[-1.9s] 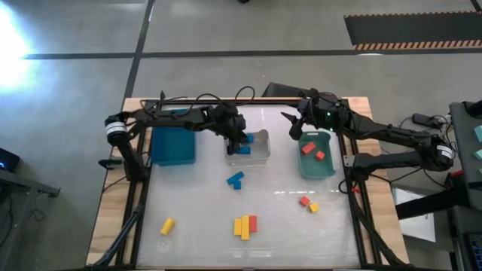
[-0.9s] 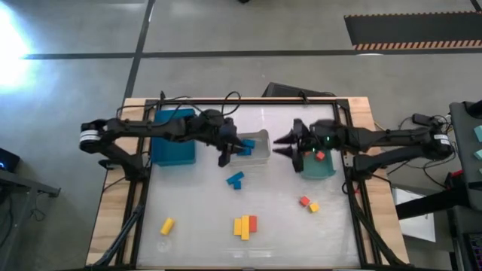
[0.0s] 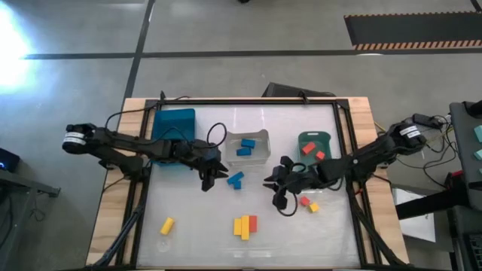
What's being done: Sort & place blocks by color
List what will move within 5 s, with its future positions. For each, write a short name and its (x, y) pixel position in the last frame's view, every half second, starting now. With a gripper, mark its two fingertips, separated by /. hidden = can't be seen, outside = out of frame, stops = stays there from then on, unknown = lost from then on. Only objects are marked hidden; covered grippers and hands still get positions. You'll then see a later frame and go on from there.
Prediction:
short yellow rectangular block: (237, 227) (237, 227) (237, 227) (237, 227) (237, 227) (237, 227) (237, 227) (237, 227) (237, 227) (233, 224) (228, 221)
robot's left gripper: (228, 172)/(228, 176) (229, 168)/(230, 172) (229, 168)/(230, 172) (229, 168)/(230, 172) (229, 168)/(230, 172) (235, 181)/(234, 186) (234, 210)/(233, 215) (246, 217)/(246, 222) (240, 220)/(240, 224) (232, 215)/(233, 220) (213, 205)/(214, 209)
robot's right gripper: (263, 184)/(264, 181) (259, 176)/(260, 173) (253, 174)/(254, 166) (251, 178)/(252, 170) (253, 188)/(253, 182) (254, 217)/(253, 213) (252, 225)/(252, 223) (262, 223)/(262, 221) (267, 221)/(266, 220) (269, 219)/(269, 218) (271, 218)/(270, 217)

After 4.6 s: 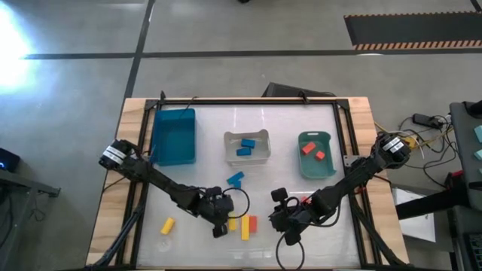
short yellow rectangular block: (232, 223) (227, 220) (222, 218) (221, 218) hidden hidden hidden hidden (175, 132) stops
robot's left gripper: (228, 214)/(229, 218) (212, 205)/(215, 209) (213, 212)/(216, 213) (210, 212)/(219, 216) (209, 210)/(218, 214) (203, 208)/(208, 211) (199, 200)/(202, 204) (187, 151)/(191, 155) (176, 126)/(181, 129) (174, 128)/(178, 131) (175, 123)/(182, 128)
robot's right gripper: (270, 219)/(269, 218) (271, 218)/(271, 217) (272, 217)/(272, 216) (273, 217)/(272, 216) (272, 216)/(272, 214) (272, 215)/(271, 213) (268, 212)/(268, 211) (262, 204)/(262, 202) stops

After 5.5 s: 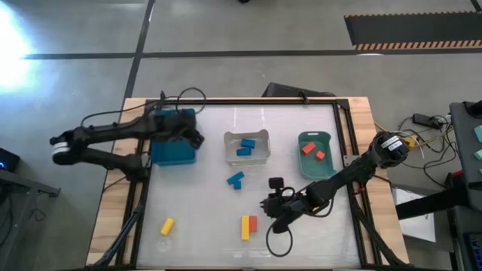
blue cube: (237, 185) (237, 185) (237, 185) (237, 185) (237, 185) (237, 185) (236, 186) (236, 186) (243, 161) (250, 142) (244, 140)
robot's left gripper: (191, 126)/(198, 131) (221, 158)/(225, 167) (225, 172)/(227, 182) (225, 171)/(227, 181) (224, 170)/(226, 180) (224, 170)/(226, 180) (224, 169)/(226, 180) (224, 169)/(226, 179) (224, 168)/(226, 179) (225, 154)/(228, 164) (221, 127)/(225, 136)
robot's right gripper: (260, 205)/(260, 203) (253, 205)/(253, 204) (244, 195)/(245, 189) (238, 187)/(240, 176) (236, 189)/(237, 179) (237, 190)/(238, 180) (235, 190)/(236, 182) (235, 192)/(235, 187) (240, 168)/(240, 162) (249, 142)/(250, 136) (243, 140)/(244, 135)

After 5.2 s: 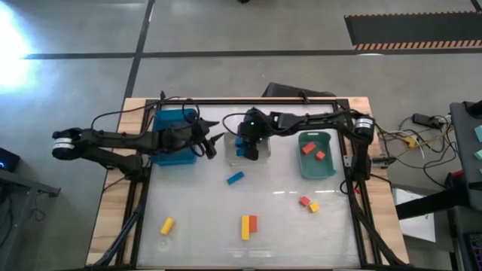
yellow cylinder: (167, 226) (167, 226) (167, 226) (167, 226) (167, 226) (167, 226) (167, 226) (190, 207) (206, 193) hidden hidden
robot's left gripper: (219, 123)/(224, 132) (219, 123)/(224, 132) (219, 144)/(223, 151) (189, 194)/(195, 197) (166, 223)/(174, 226) (163, 221)/(173, 227) (167, 224)/(171, 226) (182, 220)/(186, 223) (204, 165)/(206, 169) (182, 123)/(184, 128) (186, 117)/(186, 122)
robot's right gripper: (238, 144)/(239, 139) (235, 145)/(236, 137) (240, 149)/(240, 142) (238, 153)/(237, 146) (233, 155)/(233, 148) (233, 160)/(232, 152) (236, 161)/(235, 155) (238, 161)/(237, 156) (242, 157)/(241, 152) (253, 156)/(253, 151) (261, 155)/(260, 151)

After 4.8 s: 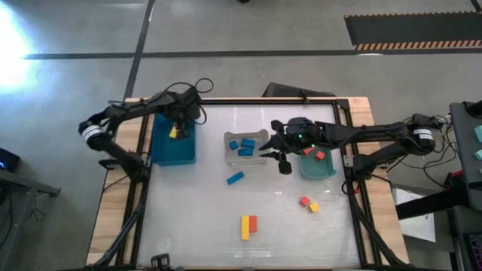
robot's left gripper: (184, 118)/(184, 123) (184, 119)/(184, 124) (184, 115)/(185, 121) (196, 123)/(200, 130) (220, 150)/(222, 158) (225, 160)/(226, 168) stops
robot's right gripper: (260, 155)/(259, 151) (261, 155)/(261, 151) (261, 155)/(261, 152) (261, 159)/(260, 156) (262, 174)/(262, 171) (306, 198)/(308, 196) (311, 201)/(316, 196) (302, 208)/(307, 200) (304, 207)/(309, 199) (299, 206)/(302, 201) (302, 170)/(304, 165)

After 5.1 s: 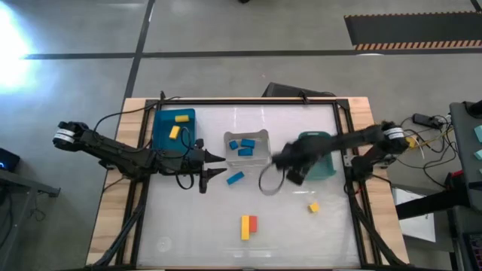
robot's right gripper: (303, 165)/(306, 160) (309, 147)/(313, 144) (306, 146)/(313, 140) (296, 145)/(303, 139) (277, 164)/(280, 157) (290, 212)/(293, 205) (313, 211)/(319, 205) (313, 211)/(319, 205) (310, 213)/(319, 205) (310, 213)/(314, 208) (279, 209)/(280, 203)

